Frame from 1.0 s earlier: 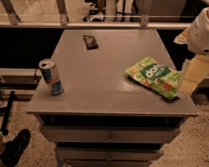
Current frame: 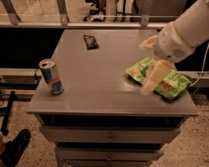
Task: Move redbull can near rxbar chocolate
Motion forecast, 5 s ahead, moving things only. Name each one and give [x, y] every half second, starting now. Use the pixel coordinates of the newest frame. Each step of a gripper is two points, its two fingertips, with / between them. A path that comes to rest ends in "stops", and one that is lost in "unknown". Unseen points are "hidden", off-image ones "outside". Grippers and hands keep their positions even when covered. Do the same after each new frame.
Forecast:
blue and silver Red Bull can: [51, 77] [51, 77] [51, 77] [51, 77] [51, 77] [51, 77] [51, 77] [55, 75] [63, 71] [83, 55] [94, 46]
robot gripper: [144, 93]/[139, 46] [118, 89]/[115, 44] [115, 89]/[113, 44] [97, 89]/[98, 47] [82, 88]/[86, 48] [60, 91]/[65, 51] [46, 92]/[51, 56] [48, 82]/[54, 61] [55, 76]/[62, 60] [75, 61]/[82, 44] [86, 52]/[93, 34]

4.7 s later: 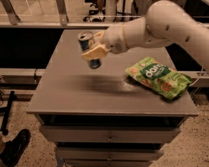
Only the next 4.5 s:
blue and silver Red Bull can: [90, 50] [96, 44] [101, 36] [105, 28] [107, 18] [103, 22] [102, 25] [102, 27] [102, 30] [102, 32]
robot gripper: [82, 56]/[89, 39] [88, 49]/[95, 32] [93, 42]/[101, 25] [98, 32]/[105, 18] [99, 22]/[106, 9] [95, 25]/[102, 13] [94, 28]/[101, 17] [94, 29]/[101, 19] [95, 31]/[102, 21] [93, 35]/[102, 22]

